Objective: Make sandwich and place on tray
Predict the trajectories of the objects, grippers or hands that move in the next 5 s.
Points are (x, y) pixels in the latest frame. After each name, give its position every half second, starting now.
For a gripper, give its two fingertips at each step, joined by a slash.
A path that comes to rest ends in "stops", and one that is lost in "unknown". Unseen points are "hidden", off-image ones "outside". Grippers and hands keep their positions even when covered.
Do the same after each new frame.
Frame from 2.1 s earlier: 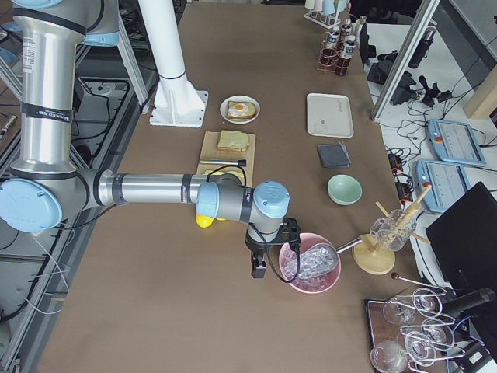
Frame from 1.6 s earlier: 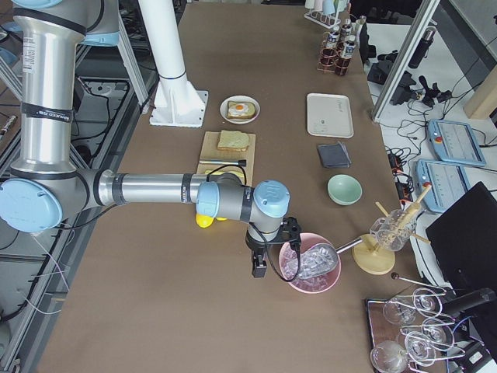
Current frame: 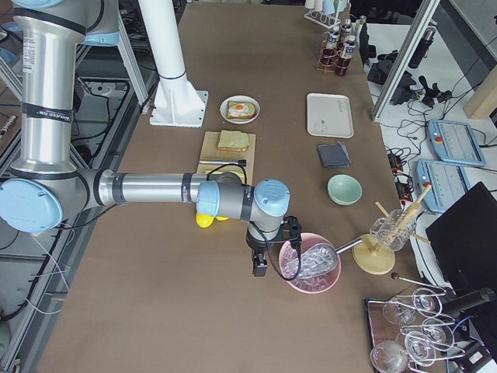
robot's left gripper: outside/(266, 4) outside/(269, 3) outside outside/(295, 5) (299, 21)/(294, 27) (291, 42)/(289, 47) (287, 55)/(285, 60) stops
robot's right gripper: (253, 245)/(256, 272) (257, 234)/(261, 261) (275, 210)/(284, 235) (291, 176)/(305, 197) (287, 151)/(296, 171) (276, 132)/(278, 151) (248, 127)/(246, 145) (228, 132)/(226, 149) (226, 136)/(224, 152) (225, 141)/(223, 153) (224, 141)/(221, 153)

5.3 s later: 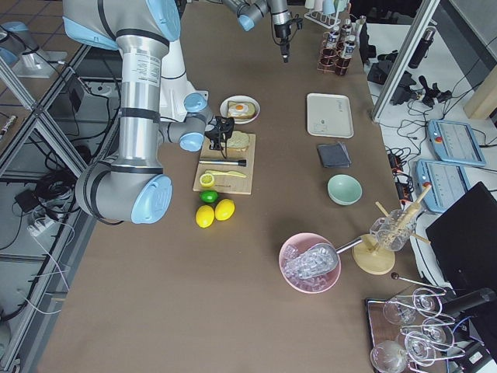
plain bread slice: (234, 141) (235, 139) (236, 134) (241, 115) (246, 96) (245, 98) (244, 104) stops
robot's left gripper: (287, 57)/(285, 62) (287, 57)/(285, 62) (287, 57)/(285, 62) (286, 57)/(285, 62) (286, 57)/(285, 62) (286, 57)/(285, 62) (286, 57)/(285, 62) (286, 57)/(285, 62) (285, 58)/(283, 63) (275, 66)/(275, 71) (260, 78)/(259, 84)
robot's right gripper: (223, 141)/(221, 151) (221, 144)/(221, 147) (224, 140)/(223, 140) (231, 119)/(231, 120) (234, 95)/(234, 95) (233, 93)/(233, 93) (231, 105)/(231, 105) (231, 110)/(231, 113) (240, 101)/(240, 116) (272, 110)/(273, 126) (293, 127)/(296, 143)

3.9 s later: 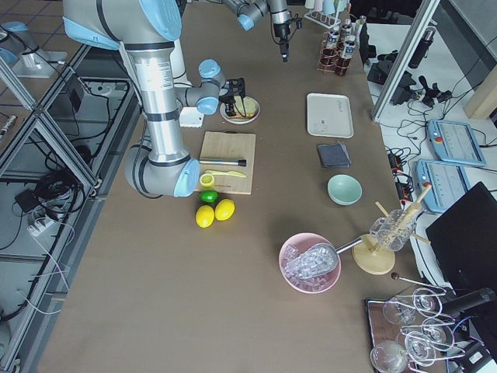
plain bread slice: (243, 106) (243, 106) (243, 106) (243, 106) (243, 106) (243, 106) (243, 106) (244, 105) (259, 102) (280, 102) (302, 104)
round white plate: (240, 110) (240, 110) (240, 110) (240, 110) (240, 110) (240, 110) (240, 110) (241, 109) (256, 106) (277, 107) (300, 108)
bread slice with fried egg: (241, 110) (241, 110) (241, 110) (241, 110) (241, 110) (241, 110) (241, 110) (242, 109) (257, 107) (278, 107) (301, 109)
robot's left gripper: (286, 57)/(284, 62) (279, 63)/(278, 68) (264, 75)/(264, 80) (250, 85)/(249, 91) (243, 92)/(241, 96) (241, 95)/(240, 98) (241, 98)/(240, 99) (242, 98)/(242, 99) (257, 94)/(257, 94) (284, 94)/(284, 94) (311, 92)/(311, 93)
robot's right gripper: (234, 104)/(235, 115) (263, 105)/(263, 122) (289, 122)/(292, 138) (298, 140)/(301, 157) (299, 142)/(303, 161) (299, 143)/(303, 161) (299, 143)/(303, 162) (298, 147)/(302, 165) (294, 162)/(298, 181) (295, 172)/(299, 192) (296, 177)/(299, 197)

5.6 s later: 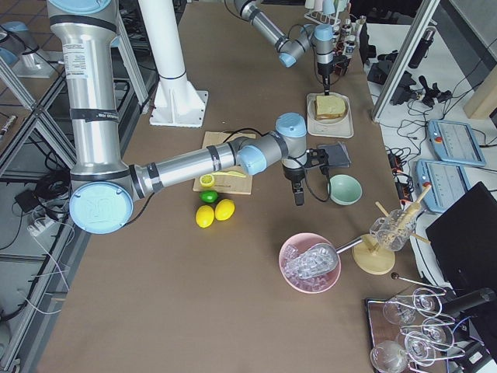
robot's left gripper: (325, 95)/(325, 95) (327, 94)/(327, 98) (324, 74)/(324, 81) (305, 47)/(303, 53) (297, 16)/(293, 22) outside outside outside stops
robot's right gripper: (296, 184)/(299, 204) (294, 196)/(298, 216) (290, 203)/(293, 224) (276, 226)/(281, 252) (266, 235)/(272, 263) (266, 236)/(272, 263) (266, 236)/(272, 263) (262, 239)/(266, 266) stops

